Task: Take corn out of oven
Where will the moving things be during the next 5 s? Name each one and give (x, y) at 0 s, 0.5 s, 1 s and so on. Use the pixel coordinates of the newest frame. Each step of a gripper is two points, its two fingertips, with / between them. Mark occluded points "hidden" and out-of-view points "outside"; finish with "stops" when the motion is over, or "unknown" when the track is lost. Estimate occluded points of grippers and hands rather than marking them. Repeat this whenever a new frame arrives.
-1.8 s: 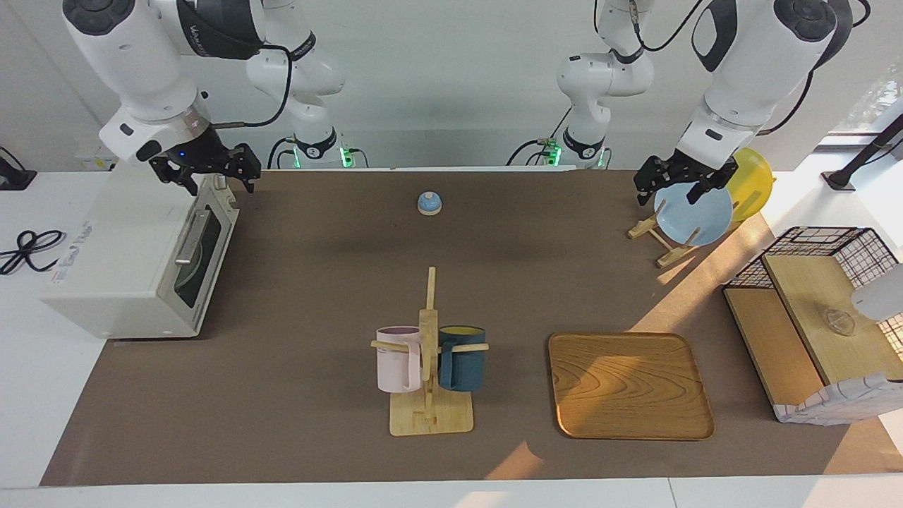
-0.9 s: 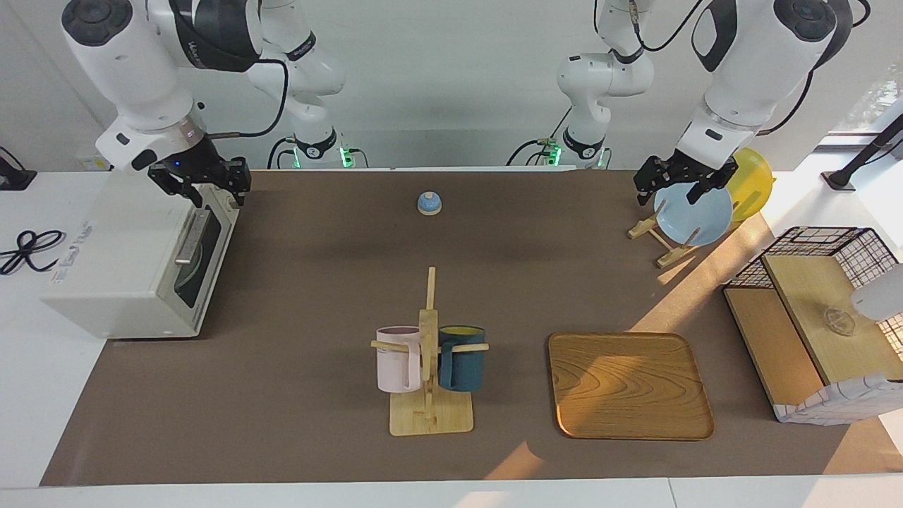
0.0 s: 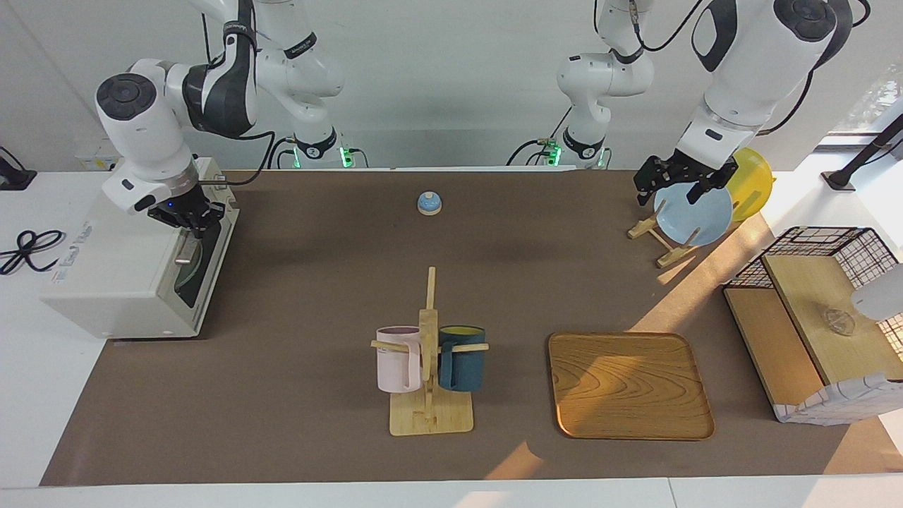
oven door with glass window: (202, 257) (202, 257) (230, 267) (248, 276) stops
light green plate: hidden hidden (190, 262) (195, 266) (196, 267) (198, 267) (205, 265) (295, 264) (393, 263) (418, 273) (420, 275)
yellow corn cob: hidden hidden (182, 258) (195, 262) (198, 262) (198, 262) (206, 261) (291, 261) (383, 262) (410, 271) (412, 274)
robot's right gripper: (199, 235)/(199, 235) (202, 238)/(203, 238) (262, 260)/(263, 260) (287, 285)/(288, 285) (276, 279)/(290, 279) (227, 256)/(260, 257) (241, 263)/(253, 263) (327, 254)/(328, 254) (435, 265)/(436, 265) (456, 276)/(460, 277) (434, 278)/(449, 281)

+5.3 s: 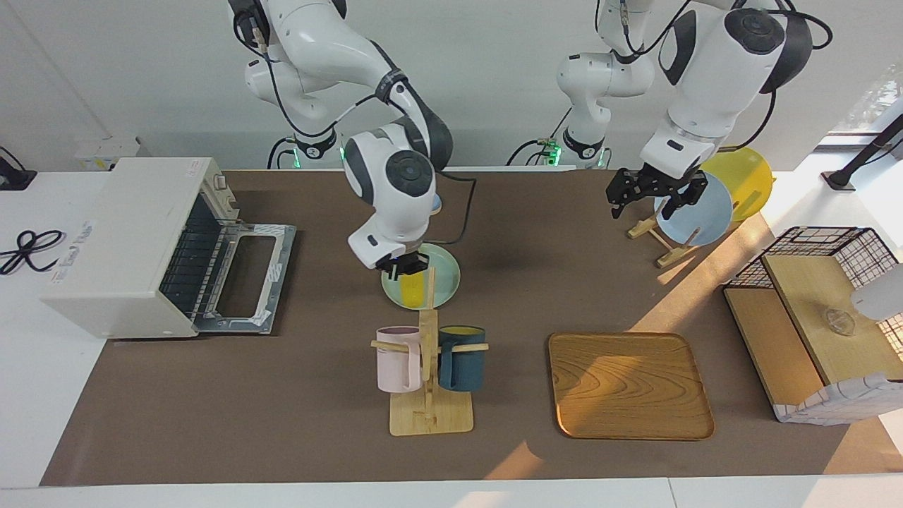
oven door with glass window: (250, 277) (250, 277) (250, 277) (244, 273) (224, 264) (203, 257) stops
yellow corn cob: (412, 274) (412, 274) (412, 274) (412, 274) (412, 274) (412, 274) (412, 274) (413, 274) (423, 279) (503, 303) (619, 351)
robot's left gripper: (618, 216)/(664, 216) (524, 238)/(568, 239) (431, 259)/(470, 262) (396, 267)/(434, 271) (397, 275)/(434, 278) (395, 274)/(432, 277) (397, 275)/(429, 277) (398, 275)/(428, 278) (406, 281)/(427, 282) (498, 302)/(521, 301) (613, 360)/(637, 356)
robot's right gripper: (390, 277)/(395, 278) (324, 281)/(324, 281) (294, 282)/(294, 282) (286, 280)/(286, 281) (243, 246)/(243, 246) (203, 222)/(204, 222) (203, 177)/(228, 177) (195, 179)/(247, 177) (195, 184)/(247, 181) (193, 180)/(245, 178) (189, 179)/(241, 178)

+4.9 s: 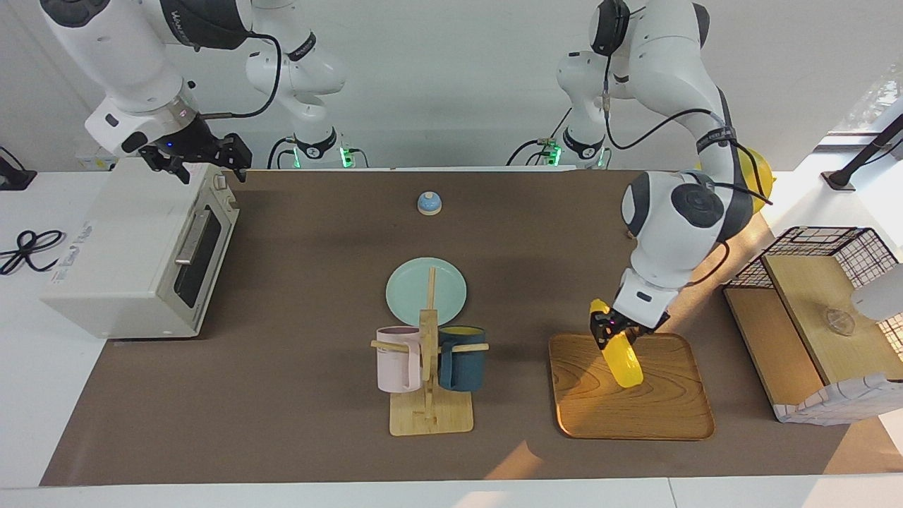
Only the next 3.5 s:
yellow corn cob: (617, 346) (631, 379) (631, 390) stops
robot's left gripper: (603, 347)/(627, 344) (627, 393)/(650, 390) (620, 383)/(662, 380) (647, 305)/(694, 303) (654, 206)/(702, 204) (647, 189)/(693, 187) (645, 194)/(691, 193) (641, 200)/(687, 199)

